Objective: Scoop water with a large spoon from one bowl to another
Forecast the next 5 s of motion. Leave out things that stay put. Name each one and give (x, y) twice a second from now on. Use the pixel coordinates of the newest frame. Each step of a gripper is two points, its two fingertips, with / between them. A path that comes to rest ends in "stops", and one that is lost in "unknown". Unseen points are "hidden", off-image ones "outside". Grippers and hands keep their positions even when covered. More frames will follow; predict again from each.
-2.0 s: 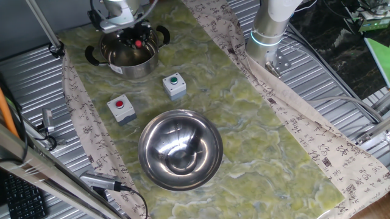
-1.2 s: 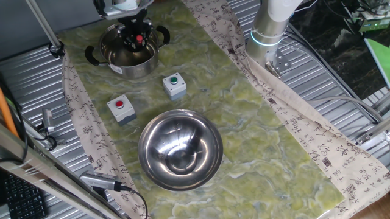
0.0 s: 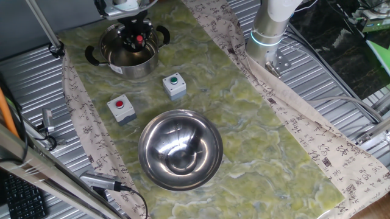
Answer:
black ladle with red tip: (136, 44) (134, 43) (133, 43) (133, 42) (132, 42) (134, 40) (137, 40) (141, 42) (145, 45) (149, 47) (155, 52)
gripper: (141, 45)/(135, 46) (138, 44)/(133, 45) (138, 44)/(133, 45) (138, 43)/(132, 45) (137, 42)/(131, 44) (138, 41)/(132, 43) (141, 42)/(135, 43) (144, 46)/(139, 47) (148, 49)/(142, 49) (151, 51)/(145, 52) (156, 55)/(150, 56)

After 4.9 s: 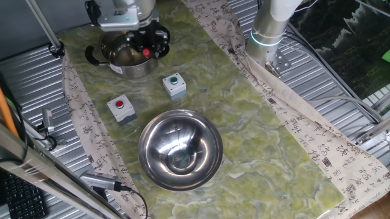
black ladle with red tip: (154, 51) (158, 54) (159, 54) (159, 54) (158, 55) (158, 55) (158, 55) (158, 55) (163, 60) (168, 67) (176, 74)
gripper: (156, 55)/(150, 55) (160, 57)/(154, 58) (160, 58)/(154, 58) (160, 58)/(154, 58) (160, 58)/(154, 58) (160, 58)/(154, 58) (160, 57)/(154, 58) (160, 58)/(154, 59) (164, 65)/(158, 65) (171, 73)/(164, 74) (176, 80)/(170, 80)

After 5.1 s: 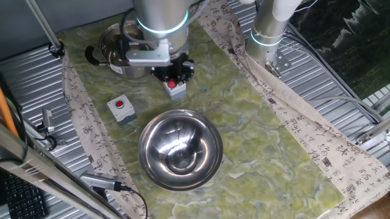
black ladle with red tip: (177, 76) (183, 82) (192, 89) (193, 90) (193, 91) (194, 89) (193, 89) (193, 89) (193, 89) (190, 94) (186, 105)
gripper: (178, 82)/(172, 82) (186, 89)/(180, 89) (193, 95)/(187, 95) (194, 96)/(188, 96) (194, 96)/(188, 96) (194, 95)/(188, 96) (194, 95)/(188, 96) (194, 95)/(188, 96) (194, 95)/(188, 96) (191, 101)/(184, 101) (186, 109)/(179, 110)

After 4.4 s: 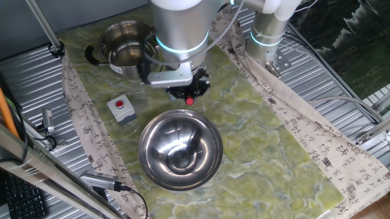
black ladle with red tip: (191, 92) (187, 103) (183, 115) (179, 126) (173, 148) (169, 155) (167, 156) stops
gripper: (192, 99)/(185, 99) (187, 107)/(180, 108) (184, 118)/(178, 119) (185, 134)/(178, 135) (183, 151)/(176, 151) (178, 159)/(171, 159) (175, 163)/(168, 163) (174, 163)/(167, 162) stops

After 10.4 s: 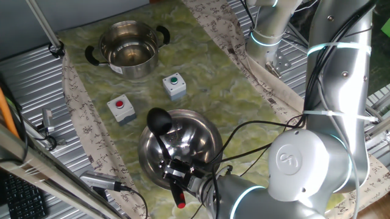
black ladle with red tip: (168, 155) (168, 156) (169, 154) (168, 150) (166, 140) (163, 116) (162, 95) (158, 88) (153, 93) (150, 98) (149, 99)
gripper: (170, 162)/(165, 160) (170, 163)/(165, 161) (171, 163)/(164, 161) (174, 162)/(167, 160) (172, 146)/(165, 145) (166, 119)/(158, 119) (161, 95)/(155, 95) (159, 96)/(152, 96) (154, 102)/(147, 101) (153, 104)/(146, 104) (149, 107)/(142, 108)

